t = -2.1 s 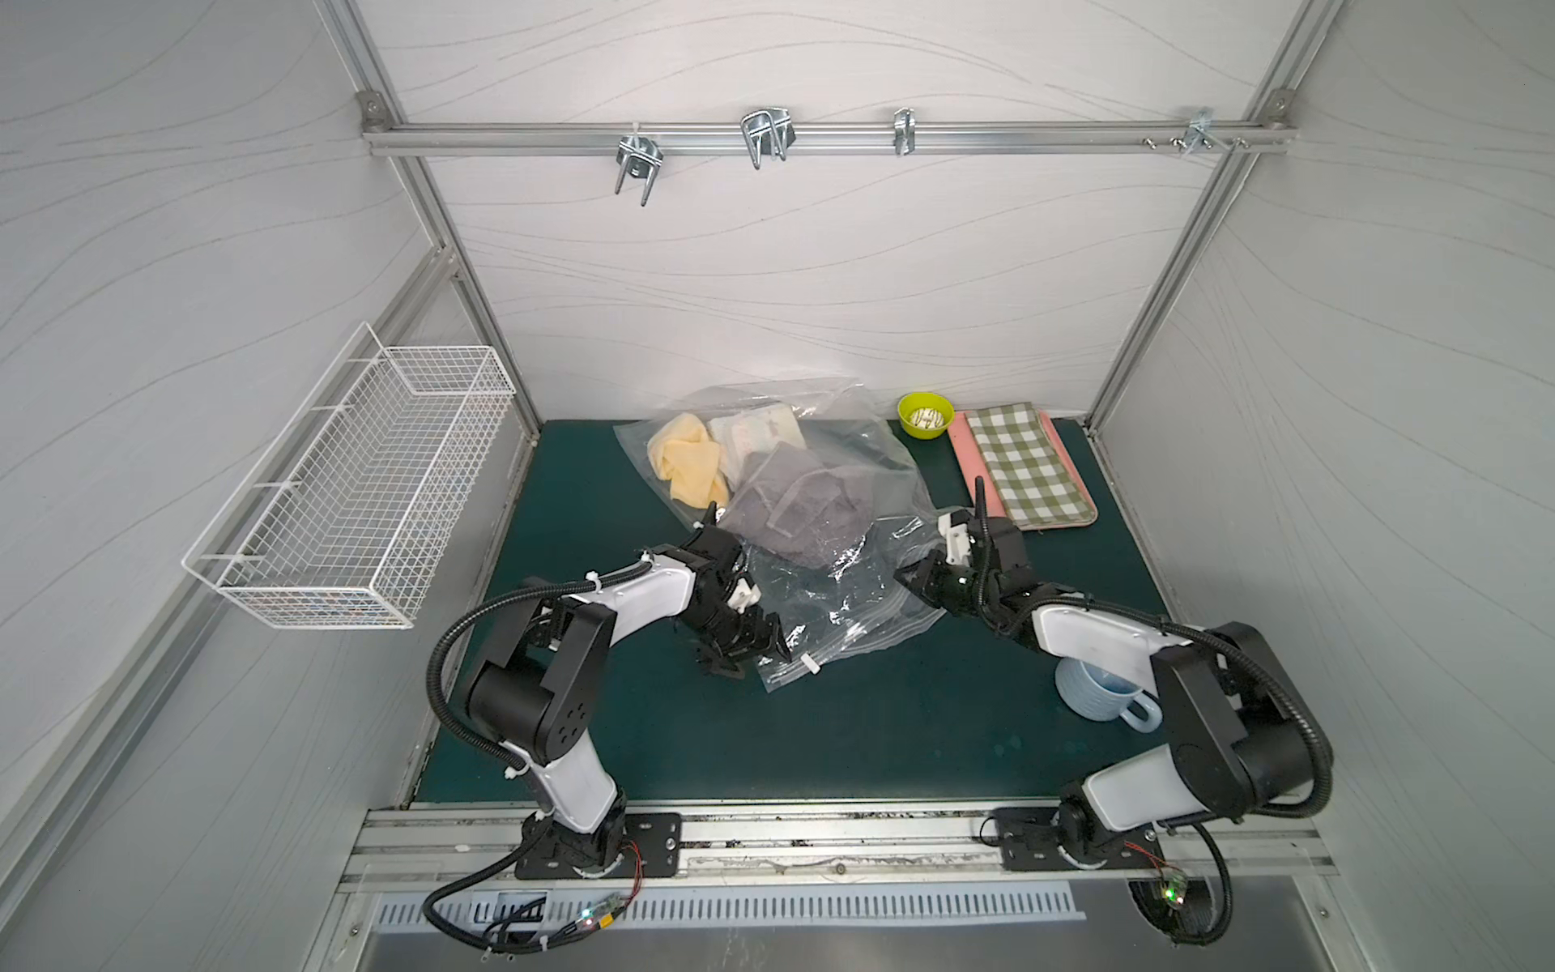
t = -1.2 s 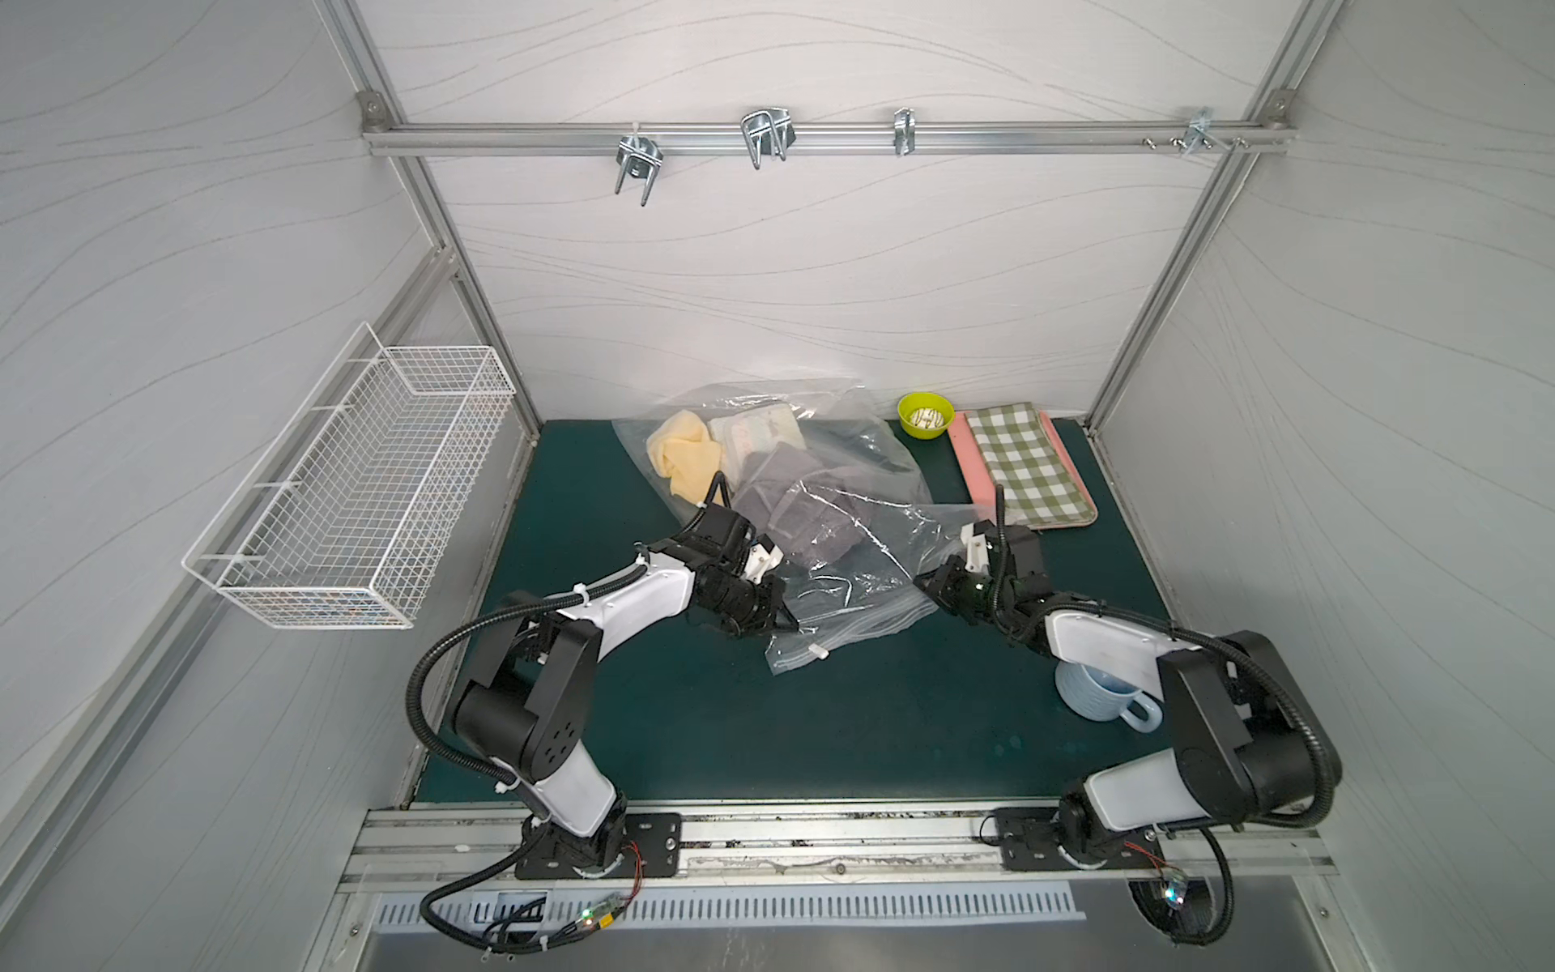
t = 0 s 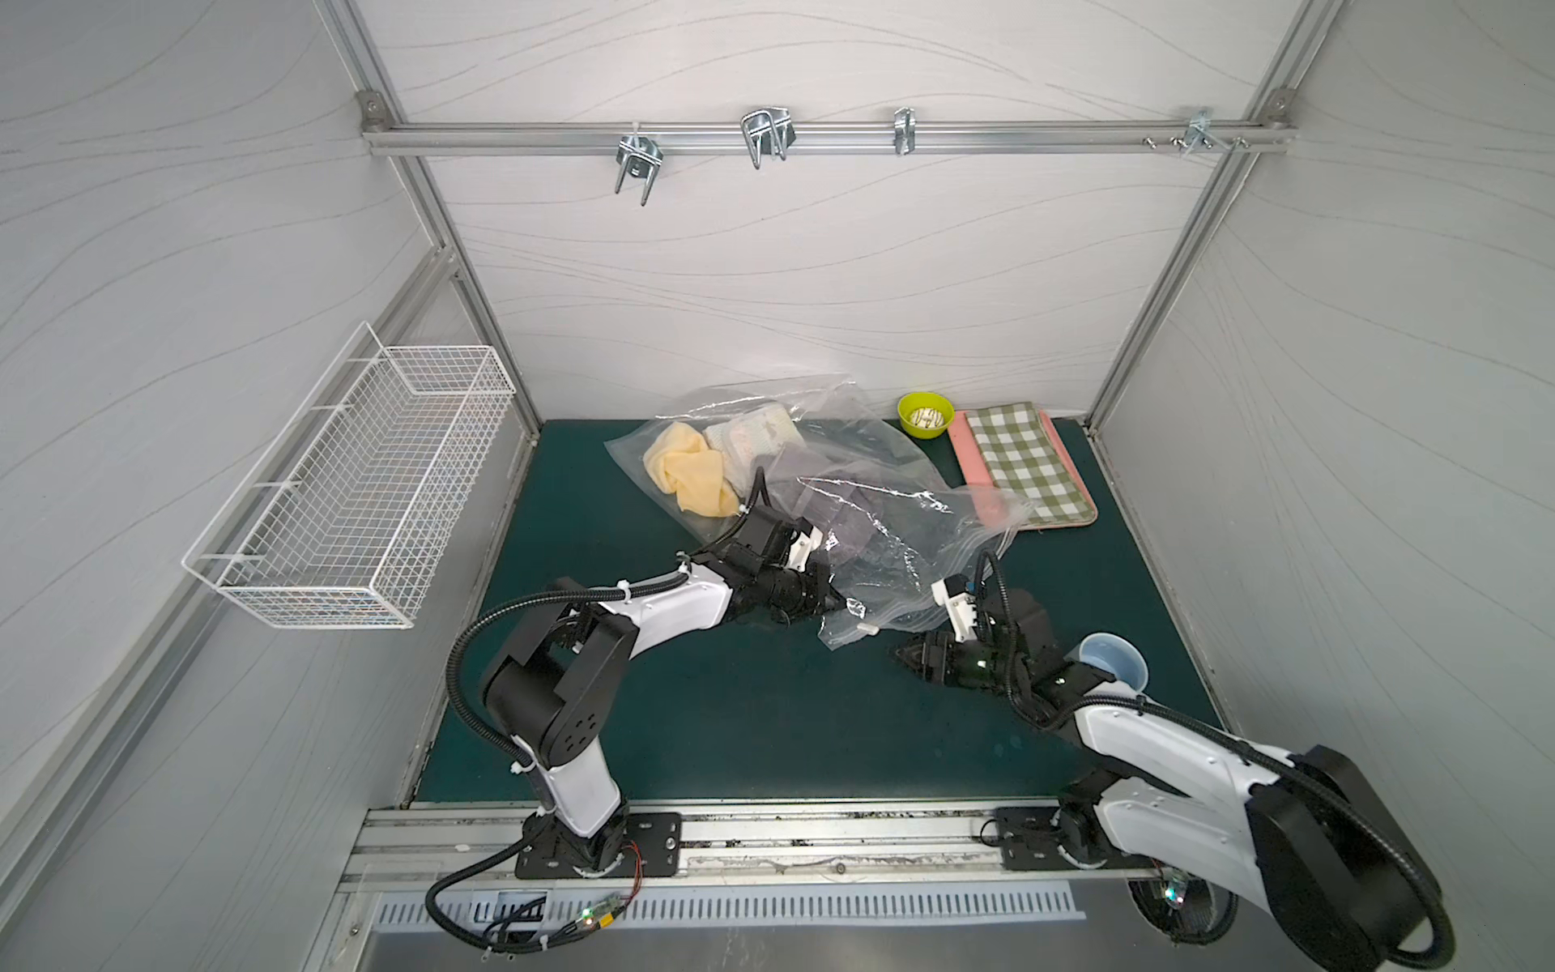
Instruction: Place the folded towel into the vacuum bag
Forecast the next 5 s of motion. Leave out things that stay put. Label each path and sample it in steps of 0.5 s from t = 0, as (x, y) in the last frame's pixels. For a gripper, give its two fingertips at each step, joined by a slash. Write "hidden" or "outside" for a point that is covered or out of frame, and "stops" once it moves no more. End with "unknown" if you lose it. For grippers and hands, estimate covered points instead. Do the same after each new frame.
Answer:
robot's left gripper: (844, 605)/(845, 605) (847, 601)/(848, 600) (841, 595)/(849, 592) (823, 611)/(847, 603) (863, 612)/(863, 612) (863, 612)/(863, 612) (861, 607)/(862, 607) (865, 611)/(865, 611) (857, 612)/(858, 612) (837, 600)/(837, 600) (811, 576)/(811, 575)
robot's right gripper: (887, 653)/(902, 656) (864, 627)/(876, 633) (854, 615)/(855, 615) (861, 593)/(863, 594) (859, 594)/(860, 595) (858, 590)/(863, 593) (865, 584)/(866, 585) (878, 581)/(879, 583) (885, 586)/(886, 589) (902, 588)/(903, 591) (922, 590)/(923, 593)

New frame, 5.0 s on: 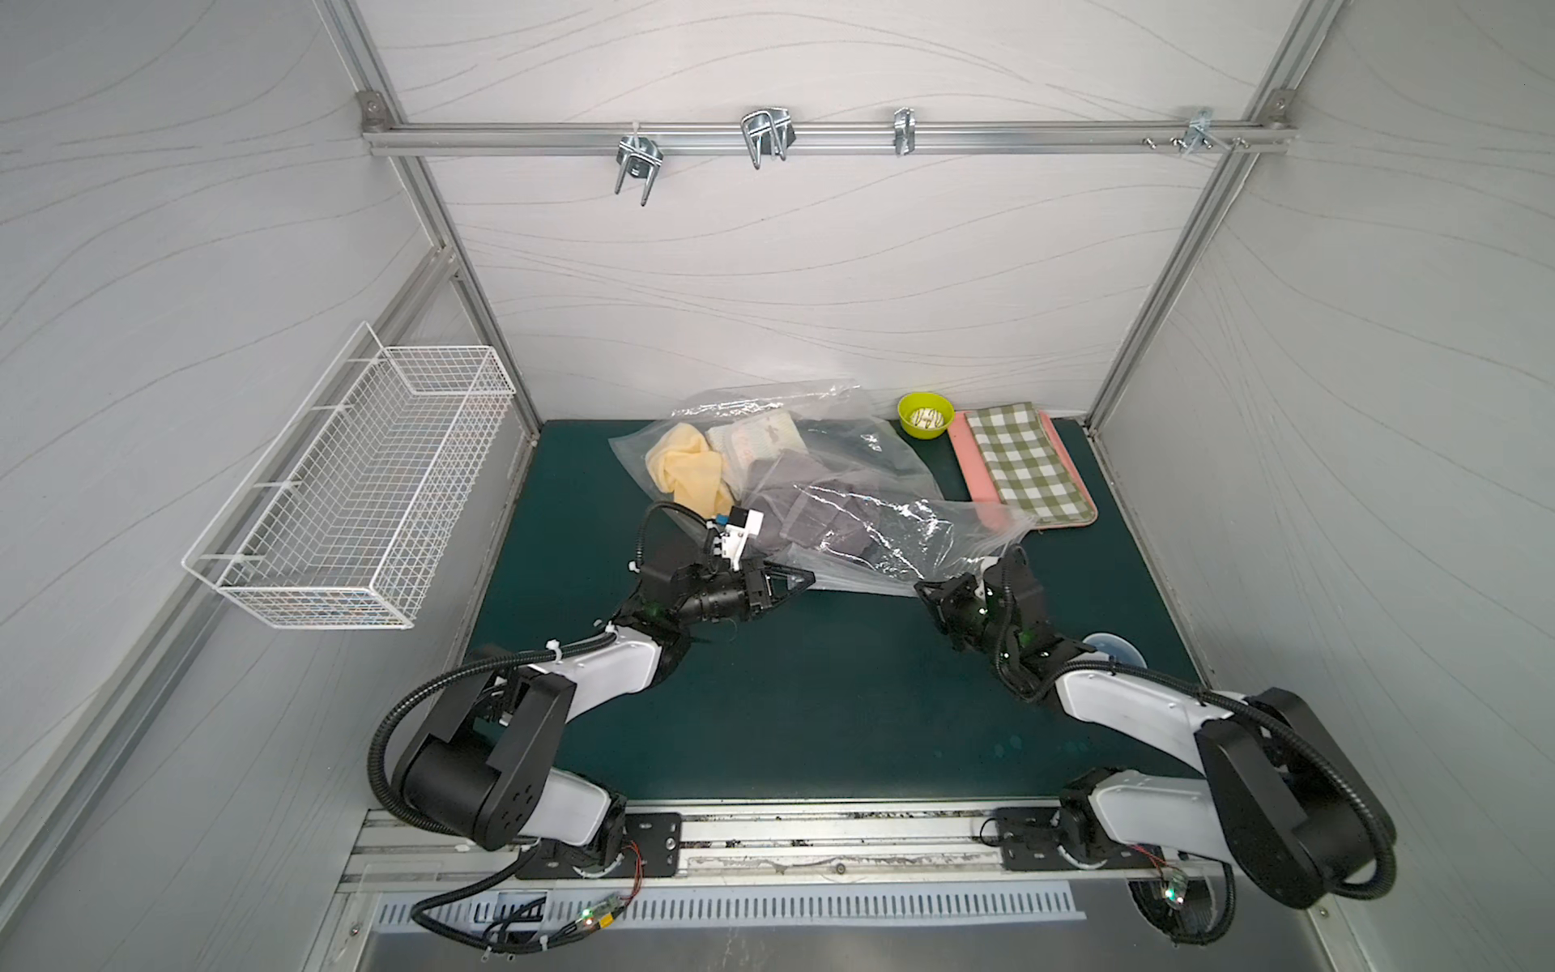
clear plastic vacuum bag: (816, 486) (825, 503) (822, 517) (800, 513) (794, 510) (794, 507) (794, 504) (790, 502) stops
grey folded towel: (812, 513) (825, 518) (819, 522) (786, 522) stops
robot's left gripper: (811, 576)/(811, 575) (756, 523)/(756, 522) (836, 585)/(852, 591) (869, 611)/(898, 646) (856, 600)/(883, 639) (857, 609)/(858, 610) (853, 608)/(854, 608) (843, 599)/(843, 599) (811, 590)/(812, 591) (798, 589)/(799, 589) (795, 588)/(796, 589)
robot's right gripper: (922, 590)/(923, 593) (978, 617)/(980, 620) (946, 595)/(947, 597) (894, 586)/(895, 587) (889, 590)/(890, 591) (893, 589)/(895, 591) (892, 589)/(893, 591) (922, 577)/(923, 580) (937, 585)/(938, 587) (955, 587)/(956, 589) (959, 585)/(960, 587)

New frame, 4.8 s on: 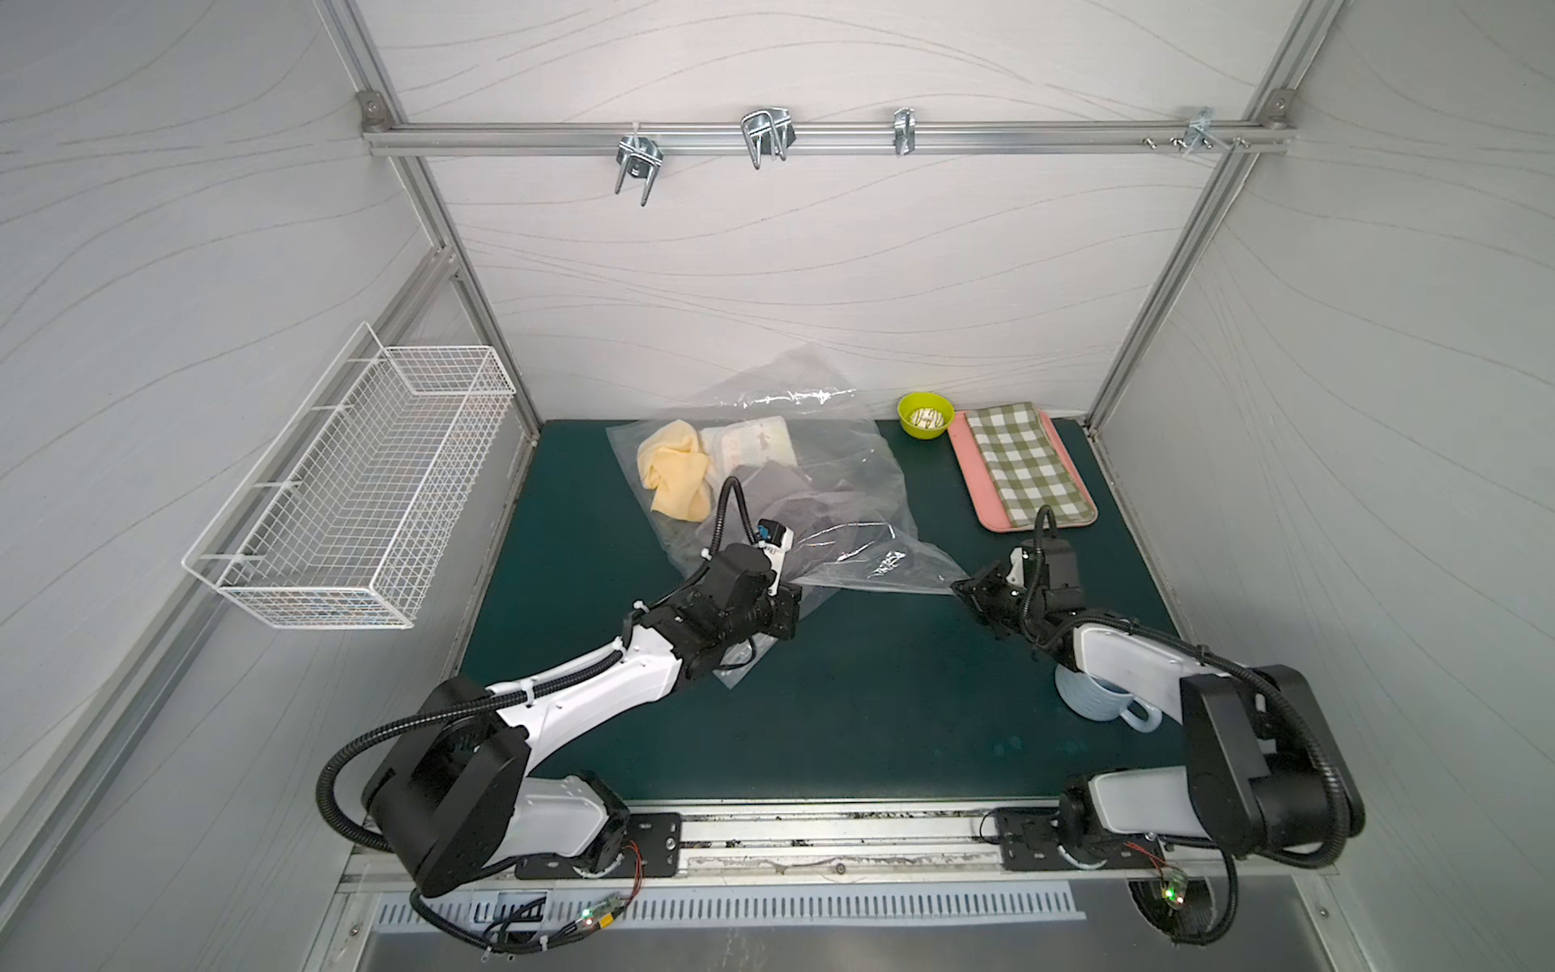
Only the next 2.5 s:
clear plastic vacuum bag: (782, 496) (785, 496) (790, 527) stops
robot's left gripper: (795, 588)/(795, 588) (743, 567)/(799, 575) (685, 538)/(745, 537) (596, 586)/(654, 576) (597, 564)/(654, 556) (602, 558)/(659, 551)
robot's right gripper: (958, 588)/(959, 590) (996, 555)/(1018, 584) (1039, 539)/(1087, 564) (1025, 554)/(1084, 571) (1009, 551)/(1065, 562) (986, 543)/(1038, 546)

